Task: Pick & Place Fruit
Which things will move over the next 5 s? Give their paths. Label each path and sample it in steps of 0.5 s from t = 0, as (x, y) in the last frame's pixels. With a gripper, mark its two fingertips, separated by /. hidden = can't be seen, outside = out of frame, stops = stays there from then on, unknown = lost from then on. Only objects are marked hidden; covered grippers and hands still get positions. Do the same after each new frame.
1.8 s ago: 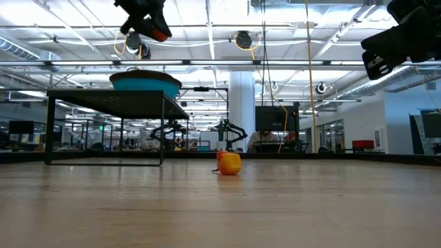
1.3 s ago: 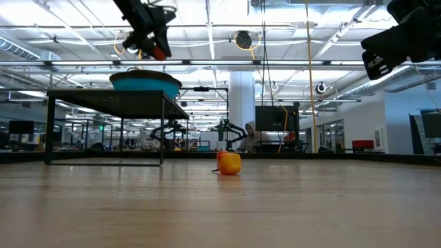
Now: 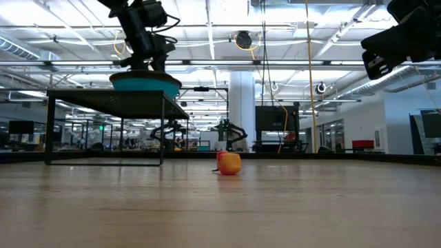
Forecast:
robot's left gripper: (154, 84)/(164, 82) (169, 38)/(177, 31) outside (258, 24)/(272, 10) (249, 2)/outside outside outside outside (120, 9)/outside (105, 16)/outside (103, 14)/outside
robot's right gripper: (364, 47)/(363, 47) (364, 47)/(363, 47) (364, 47)/(363, 47) (364, 47)/(364, 47) (357, 27)/(357, 28) outside (317, 9)/(317, 9) (281, 21)/(281, 21) (252, 61)/(252, 61) (238, 89)/(238, 89) (233, 124)/(233, 124)

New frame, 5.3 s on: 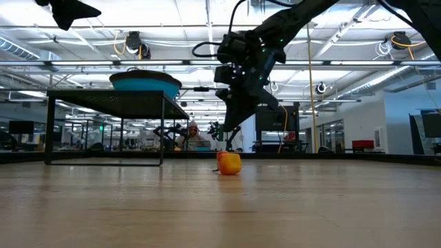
small red-orange fruit with stem: (223, 157) (223, 157) (223, 157) (223, 157) (223, 157) (220, 157) (211, 157) (206, 157) (206, 157) (208, 157) (217, 157)
robot's left gripper: (103, 15)/outside (103, 15)/outside (105, 10)/outside (104, 11)/outside (97, 15)/outside (90, 23)/(80, 5) (87, 22)/(77, 4) stops
robot's right gripper: (225, 131)/(225, 131) (221, 130)/(218, 129) (227, 133)/(214, 126) (232, 143)/(217, 135) (234, 143)/(218, 136) (232, 161)/(216, 154) (229, 159)/(214, 153) (213, 145)/(201, 139) (203, 143)/(197, 140) (203, 146)/(200, 146) (203, 155)/(202, 156)

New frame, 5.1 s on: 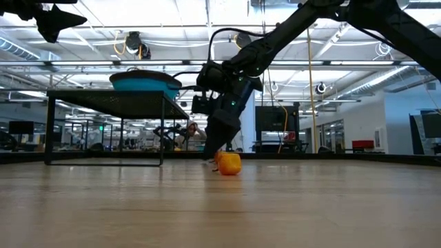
small red-orange fruit with stem: (219, 157) (222, 157) (223, 157) (224, 157) (233, 155) hidden hidden hidden hidden hidden hidden
robot's left gripper: (88, 20)/(78, 2) (88, 20)/(78, 2) (88, 20)/(78, 2) (88, 20)/(78, 1) (88, 20)/(78, 1) outside (133, 4)/outside outside outside stops
robot's right gripper: (203, 157)/(202, 157) (215, 161)/(214, 159) (223, 164)/(222, 162) (231, 166)/(229, 163) (235, 166)/(234, 164) (240, 113)/(239, 115) (219, 13)/(218, 21) outside outside outside outside

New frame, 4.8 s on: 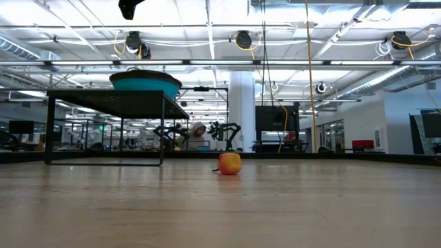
robot's right gripper: outside outside outside outside outside outside outside outside outside outside (204, 14)/(203, 29)

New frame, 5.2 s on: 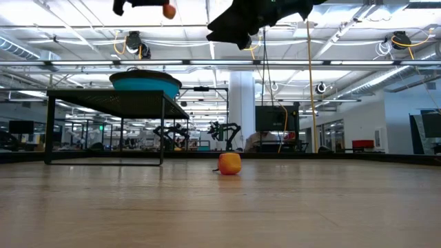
small red-orange fruit with stem: (169, 11) (160, 43) (161, 66) hidden hidden hidden hidden hidden hidden hidden hidden
robot's left gripper: (169, 1)/(169, 1) (162, 34)/(162, 34) (165, 62)/(165, 62) (167, 80)/(167, 80) (165, 81)/(165, 81) (165, 86)/(165, 86) (163, 84)/(167, 83) (156, 49)/(165, 44) (162, 18)/(163, 18) (171, 0)/outside (180, 8)/(180, 8)
robot's right gripper: (208, 27)/(208, 37) (211, 33)/(210, 34) (211, 36)/(211, 36) (212, 37)/(212, 37) (212, 39)/(212, 39) (212, 39)/(212, 39) (212, 39)/(212, 39) (239, 30)/(239, 30) (283, 8)/(283, 8) outside (341, 23)/(341, 23)

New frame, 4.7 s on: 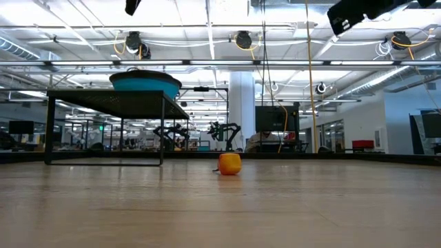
robot's left gripper: outside (177, 13)/(177, 13) (153, 15)/(153, 15) (140, 20)/(140, 20) (139, 22)/(139, 21) (139, 20)/(139, 19) (139, 20)/(139, 19) (139, 20)/(139, 19) (139, 16)/(139, 15) stops
robot's right gripper: (331, 9)/(331, 9) (348, 41)/(348, 41) (371, 77)/(371, 77) (386, 103)/(386, 103) (420, 106)/(420, 106) outside outside outside outside outside (421, 147)/(421, 154)

